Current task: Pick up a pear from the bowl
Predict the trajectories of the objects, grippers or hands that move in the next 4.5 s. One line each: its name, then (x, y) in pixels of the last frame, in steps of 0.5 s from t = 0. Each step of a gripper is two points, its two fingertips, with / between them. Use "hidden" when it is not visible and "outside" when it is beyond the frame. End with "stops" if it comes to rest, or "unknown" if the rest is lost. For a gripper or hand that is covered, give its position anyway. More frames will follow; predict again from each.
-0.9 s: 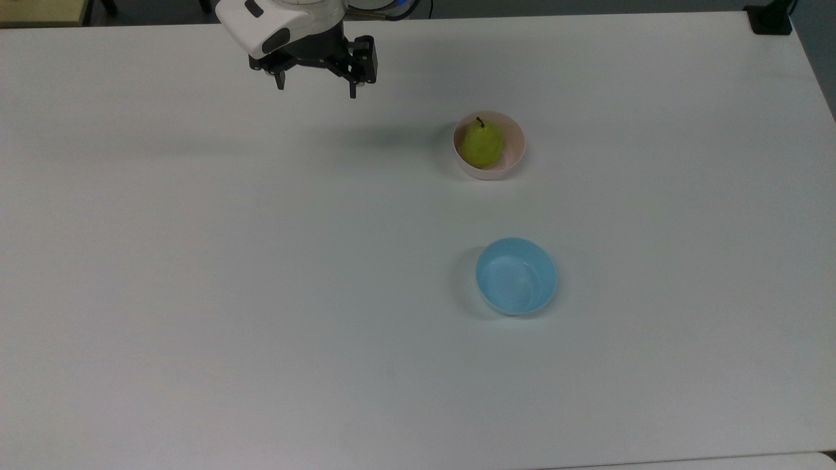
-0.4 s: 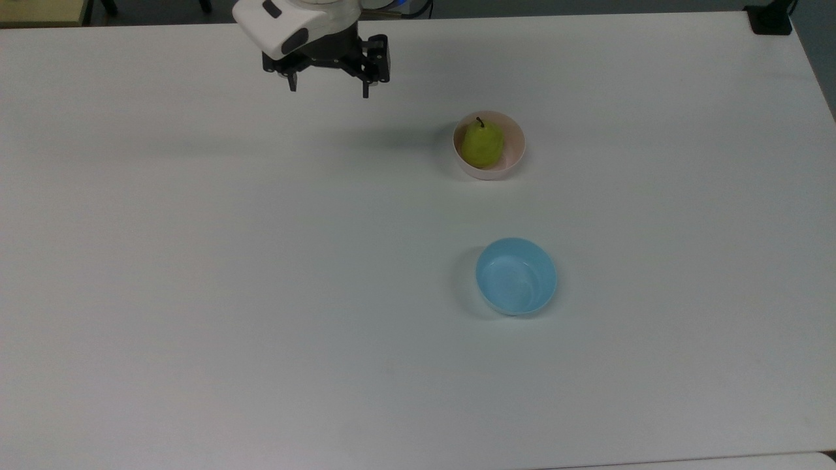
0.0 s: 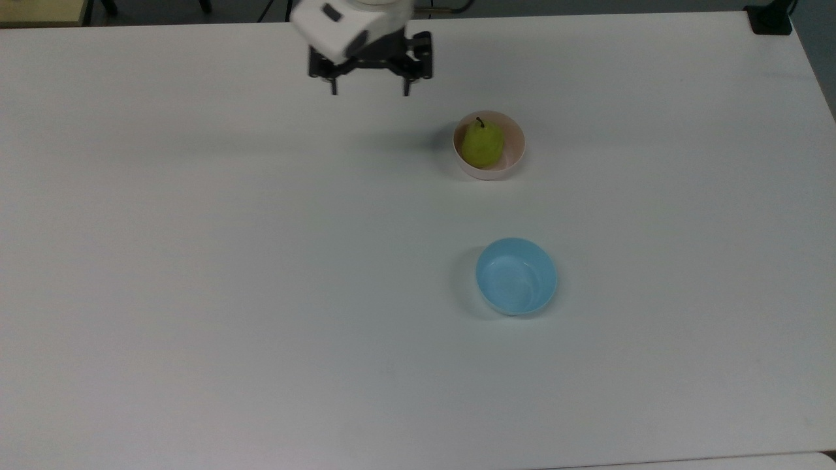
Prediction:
green pear: (483, 144) (483, 144) (483, 144) (483, 144) (483, 143) (461, 132) (388, 130) (347, 154) (349, 171) (347, 171)
gripper: (339, 88)/(402, 90) (435, 119)/(492, 110) (450, 140)/(500, 130) (463, 141)/(503, 131) (468, 141)/(499, 133) (463, 125)/(497, 118) (356, 119)/(396, 116) (329, 144)/(366, 142) (327, 163)/(372, 159) (293, 131)/(355, 131)

